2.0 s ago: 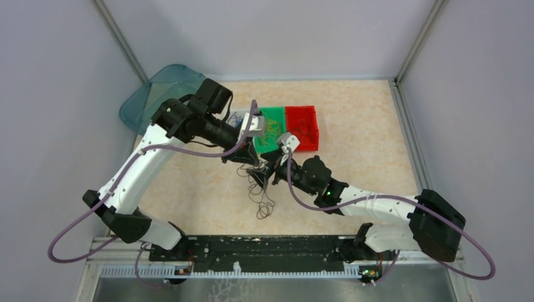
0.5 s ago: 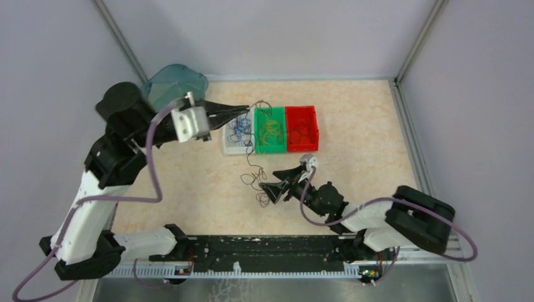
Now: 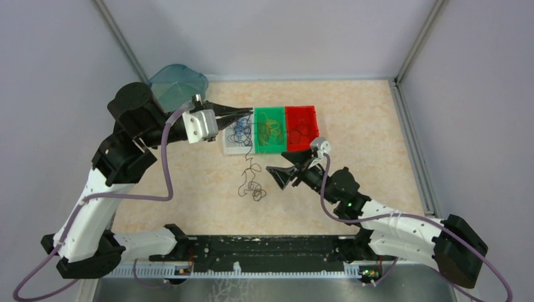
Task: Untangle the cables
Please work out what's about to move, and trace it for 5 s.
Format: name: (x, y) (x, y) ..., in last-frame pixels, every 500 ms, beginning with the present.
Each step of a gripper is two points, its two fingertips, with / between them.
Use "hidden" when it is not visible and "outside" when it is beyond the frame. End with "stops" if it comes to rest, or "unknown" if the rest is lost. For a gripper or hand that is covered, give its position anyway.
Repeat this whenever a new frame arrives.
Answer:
thin dark brown cable: (252, 185) (252, 186) (252, 186) (252, 187) (252, 188) (252, 188) (252, 188) (251, 188) (257, 192) (254, 196) (250, 200)
robot's left gripper: (253, 111)/(253, 111) (253, 116)/(253, 116) (251, 119)/(251, 119) (251, 120)/(251, 120) (251, 120)/(251, 120) (251, 120)/(251, 120) (251, 120)/(251, 120) (252, 120)/(252, 120) (254, 121)/(254, 121) (243, 119)/(243, 119) (241, 111)/(241, 111)
robot's right gripper: (267, 166)/(281, 153) (262, 151)/(275, 137) (260, 144)/(272, 132) (263, 137)/(274, 127) (261, 141)/(272, 131) (256, 139)/(267, 130) (247, 139)/(259, 130) (238, 137)/(251, 128) (241, 126)/(256, 120) (275, 137)/(289, 137) (300, 152)/(313, 153)

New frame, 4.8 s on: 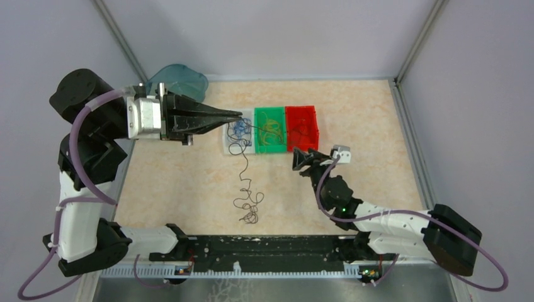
thin dark brown cable: (243, 143) (245, 142) (247, 139) (249, 136) (250, 129) (252, 119) (258, 111) (286, 120) (300, 126) (301, 129) hidden
thin dark brown cable: (249, 204) (253, 191) (257, 187) (262, 183) (266, 187) (270, 195) (274, 202) stops
robot's left gripper: (241, 115)/(241, 115) (246, 102)/(246, 102) (250, 100)/(250, 100) (250, 101)/(250, 101) (238, 94)/(238, 94) (214, 51)/(214, 51) (264, 84)/(264, 84) (300, 91)/(300, 91) (316, 95)/(316, 95) (316, 107)/(316, 107) (314, 113)/(314, 113)
robot's right gripper: (295, 146)/(309, 147) (291, 160)/(305, 158) (253, 170)/(263, 155) (239, 159)/(247, 150) (256, 175)/(263, 170) (266, 183)/(274, 179) (270, 151)/(285, 145) (318, 145)/(337, 150) (328, 153)/(347, 159) (331, 152)/(349, 159) (333, 154)/(351, 160)

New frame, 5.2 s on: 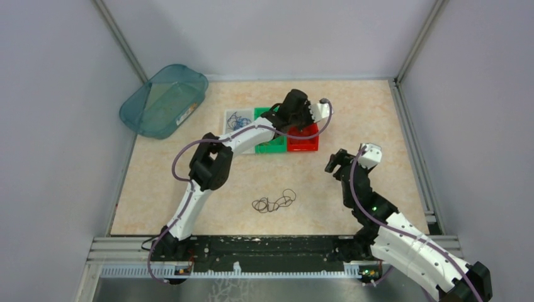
thin dark brown cable: (274, 202) (274, 202) (274, 202) (274, 202) (274, 202) (273, 202) (272, 201) (274, 199) (306, 133) (299, 105) (296, 112)
robot's left gripper: (311, 119)/(311, 119) (304, 121)/(310, 137) (304, 97)/(309, 121) (231, 110)/(244, 127) (205, 143)/(220, 156) (200, 154)/(217, 165) (200, 156)/(216, 167) (199, 155)/(215, 166) (196, 152)/(213, 164) (195, 150)/(212, 162) (193, 147)/(211, 159)
robot's right gripper: (333, 155)/(351, 161) (333, 154)/(352, 160) (321, 150)/(345, 151) (281, 180)/(300, 171) (269, 202)/(278, 195) (270, 195)/(273, 193) (267, 202)/(275, 195) (273, 189)/(273, 189) (297, 115)/(298, 115) (299, 82)/(300, 82) (295, 91)/(295, 91)

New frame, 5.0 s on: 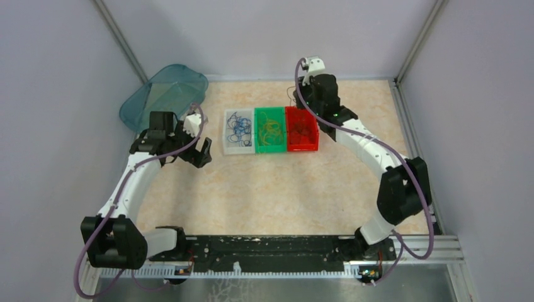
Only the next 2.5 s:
thin dark brown cable: (296, 113) (300, 128) stops
robot's left gripper: (193, 147)/(211, 159) (193, 144)/(210, 156) (191, 139)/(209, 150) (195, 153)/(214, 160) (194, 149)/(214, 155) (190, 141)/(210, 145)
robot's right gripper: (294, 93)/(295, 93) (294, 121)/(294, 121) (293, 112)/(317, 107) (339, 145)/(364, 150) (362, 159)/(385, 171) (350, 148)/(374, 153)

